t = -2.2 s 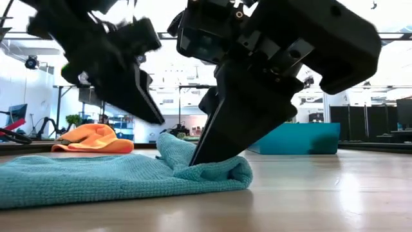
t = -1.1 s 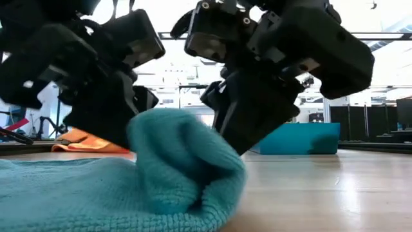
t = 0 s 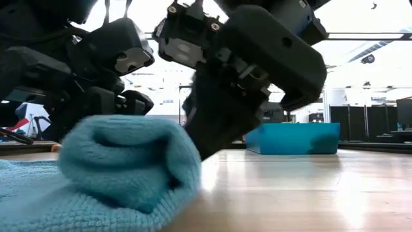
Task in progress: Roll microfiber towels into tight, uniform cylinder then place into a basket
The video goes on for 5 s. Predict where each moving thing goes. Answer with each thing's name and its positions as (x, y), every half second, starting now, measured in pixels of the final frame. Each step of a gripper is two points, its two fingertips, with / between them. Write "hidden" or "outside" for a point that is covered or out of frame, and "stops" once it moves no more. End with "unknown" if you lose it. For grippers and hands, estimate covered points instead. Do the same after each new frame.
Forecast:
teal microfiber towel: (106, 182) (110, 179) (113, 177) (113, 177) (105, 176) (88, 174) (87, 171) (71, 168) (60, 165) (50, 159) (48, 158)
robot's left gripper: (143, 173)/(131, 179) (139, 156)/(127, 159) (142, 146)/(128, 149) (139, 150)/(125, 152) (135, 147)/(120, 150) (141, 145)/(113, 150) (139, 138)/(106, 140) (128, 167)/(95, 174) (124, 168)/(88, 176) (121, 155)/(75, 159) (84, 100)/(38, 83)
robot's right gripper: (168, 178)/(167, 176) (163, 152)/(163, 152) (172, 194)/(172, 190) (165, 180)/(166, 175) (161, 191)/(160, 183) (161, 181)/(159, 172) (157, 172)/(157, 167) (129, 126)/(141, 136) (148, 195)/(153, 181) (108, 153)/(131, 157) (127, 172)/(145, 168)

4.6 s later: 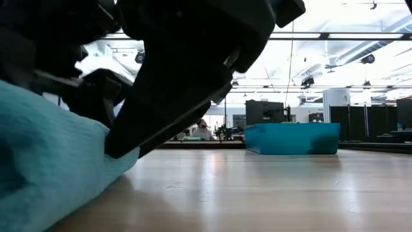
teal microfiber towel: (48, 158) (48, 159) (47, 159) (46, 160) (43, 166) (40, 156) (37, 167) (33, 185) (38, 186) (44, 174) (48, 165)
robot's left gripper: (120, 146)/(75, 147) (54, 95)/outside outside (25, 179)/outside (35, 178)/outside (24, 179)/outside outside (75, 129)/(11, 119) (65, 174)/outside (60, 179)/outside (59, 180)/outside
robot's right gripper: (110, 155)/(133, 157) (140, 181)/(154, 173) (118, 170)/(142, 168) (89, 146)/(125, 155) (48, 139)/(102, 150) outside/(41, 145) outside/(53, 177) outside/(60, 180) (1, 184)/(77, 168) (42, 81)/(98, 110) outside/(32, 174)

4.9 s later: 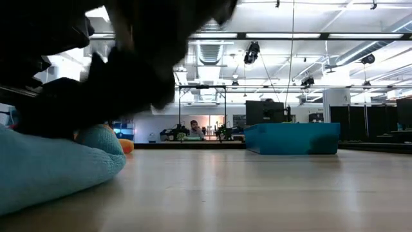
teal microfiber towel: (48, 165) (48, 167) (49, 171) (51, 178) (113, 188) (228, 182) (283, 170) (284, 171) (285, 171) (284, 172) (287, 172)
robot's left gripper: (59, 180)/outside (59, 180)/outside (56, 168)/outside (94, 156)/(52, 163) (155, 167)/(134, 178) (226, 156)/(222, 168) (235, 143)/(234, 152) (236, 142)/(234, 149) (229, 121)/(226, 124) (196, 120)/(182, 108) (183, 178)/(166, 184)
robot's right gripper: outside/(21, 135) outside/(62, 177) outside/(10, 199) outside/(6, 221) outside/(124, 228) (319, 224)/(265, 197) (351, 89)/(295, 113) (328, 167)/(286, 159) (320, 179)/(274, 170) (307, 157)/(263, 156) (284, 139)/(247, 141)

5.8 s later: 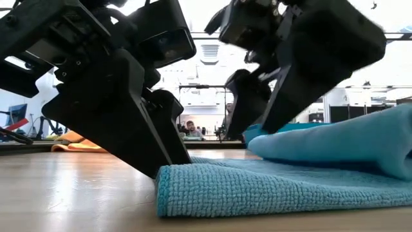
teal microfiber towel: (296, 171) (305, 176) (302, 179) (296, 178) (281, 179) (267, 179) (259, 181) (245, 182) (235, 182) stops
robot's left gripper: (178, 180)/(156, 185) (176, 181)/(153, 187) (178, 180)/(156, 185) (178, 178)/(158, 181) (179, 177)/(159, 180) (194, 136)/(180, 127) (293, 100)/(311, 82) (319, 135)/(348, 127) (290, 178)/(308, 186) (288, 182)/(304, 191) (288, 181)/(304, 190)
robot's right gripper: (263, 131)/(229, 138) (343, 116)/(308, 125) (396, 172)/(340, 166) (364, 132)/(312, 139) (346, 173)/(296, 169) (323, 171)/(282, 168) (321, 170)/(279, 167) (318, 169)/(278, 166) (305, 144)/(272, 147) (339, 117)/(296, 124) (378, 158)/(318, 152)

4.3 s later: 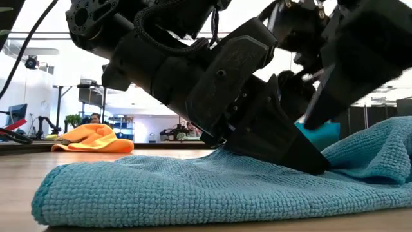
teal microfiber towel: (235, 182) (235, 182) (230, 183) (229, 183) (229, 183) (228, 183) (224, 182) stops
robot's left gripper: (288, 180)/(306, 189) (287, 182)/(304, 191) (288, 172)/(303, 180) (287, 170)/(303, 177) (288, 169)/(303, 176) (287, 168)/(303, 175) (286, 169)/(301, 176) (286, 168)/(300, 178) (287, 167)/(300, 177) (285, 152)/(294, 163) (280, 133)/(297, 130)
robot's right gripper: (304, 131)/(271, 137) (384, 147)/(324, 144) (372, 125)/(314, 134) (355, 105)/(351, 130) outside outside (376, 101)/(359, 114) (403, 133)/(355, 126) (388, 123)/(333, 130) outside/(351, 183) outside/(355, 185)

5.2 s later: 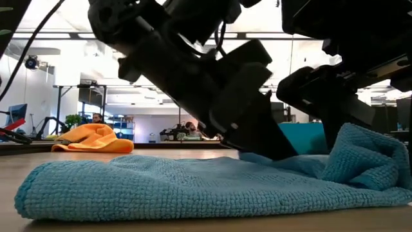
robot's left gripper: (272, 159)/(288, 162) (265, 169)/(278, 177) (266, 168)/(278, 177) (267, 151)/(277, 158) (251, 112)/(267, 96) (266, 142)/(290, 134) (259, 174)/(281, 178) (259, 176)/(280, 183) (259, 175)/(280, 182) (260, 174)/(281, 181) (261, 171)/(282, 176)
robot's right gripper: outside/(355, 183) outside/(364, 108) (357, 134)/(310, 140) (367, 199)/(311, 188) (362, 194)/(312, 186) (360, 191)/(312, 185) (347, 117)/(302, 131) (331, 148)/(308, 147) (328, 178)/(295, 170) (334, 182)/(289, 173) (336, 181)/(289, 174)

